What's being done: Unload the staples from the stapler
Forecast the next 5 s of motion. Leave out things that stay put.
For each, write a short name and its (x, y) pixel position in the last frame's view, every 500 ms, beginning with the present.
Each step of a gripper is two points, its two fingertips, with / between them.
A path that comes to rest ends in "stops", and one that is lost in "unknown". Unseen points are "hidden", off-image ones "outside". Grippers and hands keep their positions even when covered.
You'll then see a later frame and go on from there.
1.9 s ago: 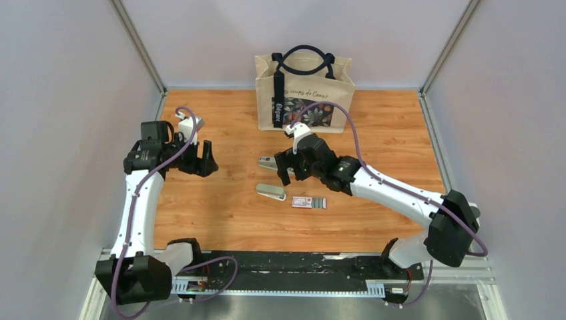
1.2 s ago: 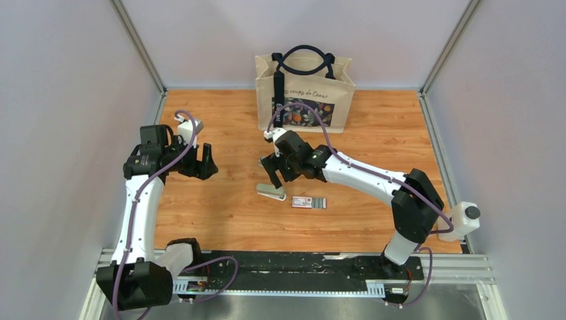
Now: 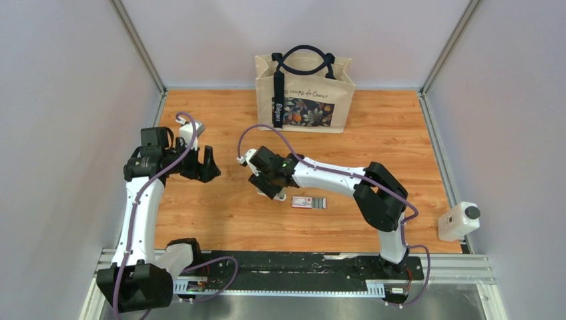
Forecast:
grey-green and white stapler: (272, 192) (272, 192) (271, 192) (268, 191) (257, 177) (252, 173) (251, 176) (251, 177) (254, 183) (260, 190) (255, 183)
robot's left gripper: (202, 166)/(220, 172) (207, 167)/(223, 174) (207, 169)/(222, 176) (206, 174)/(222, 181) (221, 180)/(234, 191) (229, 181)/(240, 196) (233, 183)/(240, 196) (234, 188)/(237, 193) (231, 180)/(231, 181) (232, 180)/(232, 180) (231, 174)/(231, 174)
robot's right gripper: (269, 192)/(276, 183) (266, 195)/(277, 180) (272, 194)/(278, 186) (268, 192)/(273, 187) (256, 172)/(262, 170) (259, 181)/(265, 179) (251, 181)/(256, 180) (251, 183)/(256, 182) (253, 190)/(258, 189) (261, 202)/(267, 199) (259, 194)/(264, 191)

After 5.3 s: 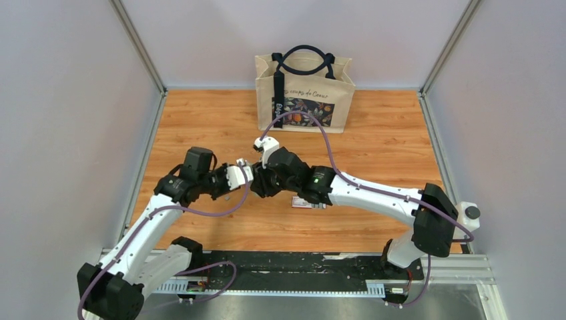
robot's left gripper: (232, 182)/(234, 188) (235, 182)/(241, 202) (210, 158)/(226, 168) (208, 160)/(225, 168) (206, 162)/(223, 170) (209, 164)/(225, 171) (210, 166)/(224, 174) (226, 167)/(239, 178) (248, 163)/(259, 176) (260, 167)/(271, 178) (256, 165)/(267, 176)
robot's right gripper: (254, 186)/(259, 182) (259, 179)/(265, 176) (254, 187)/(259, 183) (245, 185)/(251, 182) (253, 175)/(275, 163) (279, 166)/(299, 151) (282, 170)/(294, 159) (284, 167)/(289, 163) (299, 168)/(305, 166) (292, 167)/(298, 166) (278, 173)/(292, 171)

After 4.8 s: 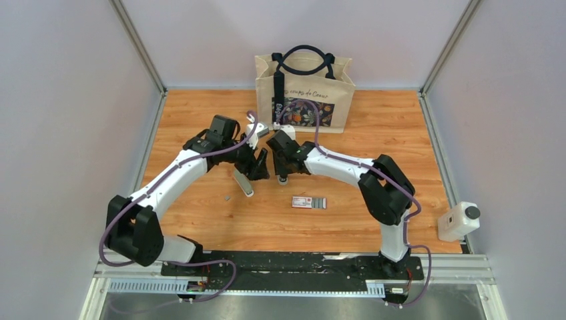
robot's left gripper: (258, 165)/(269, 176) (251, 165)/(263, 176) (249, 171)/(261, 181) (256, 173)/(266, 181) (267, 176)/(275, 180) (269, 176)/(275, 179) (271, 177)/(274, 179) (269, 178)/(269, 178) (259, 168)/(259, 168) (254, 164)/(254, 164) (256, 169)/(256, 169)
robot's right gripper: (280, 170)/(287, 168) (281, 176)/(293, 174) (281, 173)/(287, 171) (282, 171)/(289, 171) (277, 166)/(284, 168) (273, 164)/(280, 166) (274, 166)/(280, 168) (275, 173)/(281, 175) (280, 179)/(286, 179) (289, 208)/(295, 206) (290, 208)/(296, 205)

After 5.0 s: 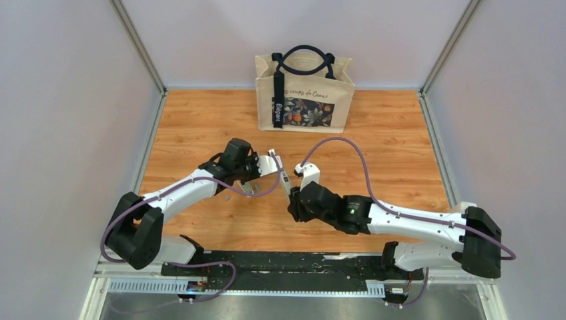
grey-green and white stapler: (243, 183) (243, 183) (243, 183) (243, 183) (243, 183) (243, 183) (242, 182) (238, 182) (228, 185) stops
grey and black stapler: (281, 175) (279, 144) (273, 153) (267, 164) stops
robot's left gripper: (256, 169)/(256, 169) (266, 177)/(268, 184) (252, 173)/(256, 179) (246, 179)/(250, 185) (248, 181)/(252, 188) (259, 172)/(262, 178) (247, 180)/(251, 186) (251, 179)/(254, 184) (241, 187)/(243, 193) (251, 166)/(254, 172) (249, 168)/(251, 177)
robot's right gripper: (290, 209)/(296, 206) (282, 163)/(289, 161) (280, 162)/(286, 160) (268, 165)/(273, 162) (263, 168)/(283, 159) (285, 171)/(304, 166) (292, 166)/(313, 162) (298, 172)/(318, 168) stops

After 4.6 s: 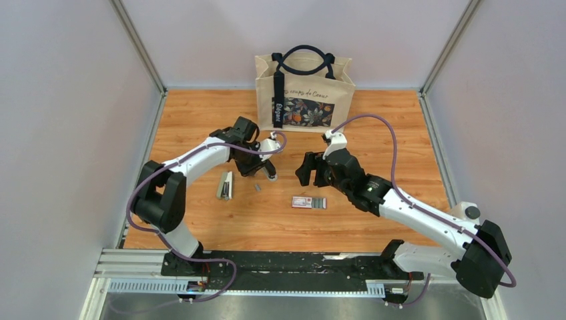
robot's left gripper: (251, 168)/(253, 174) (249, 168)/(251, 177) (251, 167)/(253, 181) (253, 174)/(253, 177) (251, 179)/(251, 180) (251, 180)/(251, 184) (252, 178)/(252, 184) (252, 180)/(252, 185) (252, 182)/(252, 182) (253, 176)/(253, 177) (252, 176)/(248, 195)

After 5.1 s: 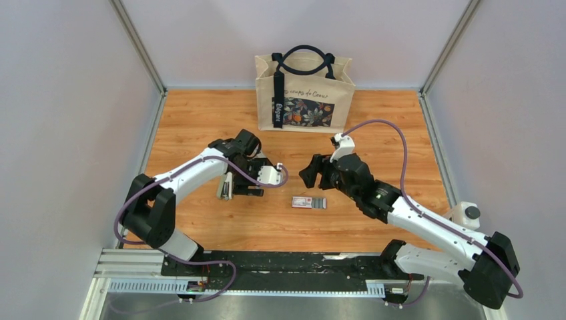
robot's left gripper: (252, 176)/(249, 194) (254, 178)/(250, 193) (253, 180)/(250, 193) (253, 178)/(251, 188) (251, 182)/(251, 184) (253, 169)/(253, 169) (274, 144)/(274, 144) (285, 117)/(285, 117) (289, 130)/(289, 130) (290, 135)/(290, 135) (291, 135)/(291, 135)
robot's right gripper: (301, 173)/(319, 170) (304, 169)/(322, 166) (304, 168)/(322, 166) (304, 169)/(322, 166) (304, 168)/(322, 166) (305, 164)/(323, 162) (298, 157)/(317, 151) (294, 153)/(308, 145) (289, 146)/(302, 138) (284, 143)/(292, 138) (286, 142)/(287, 141)

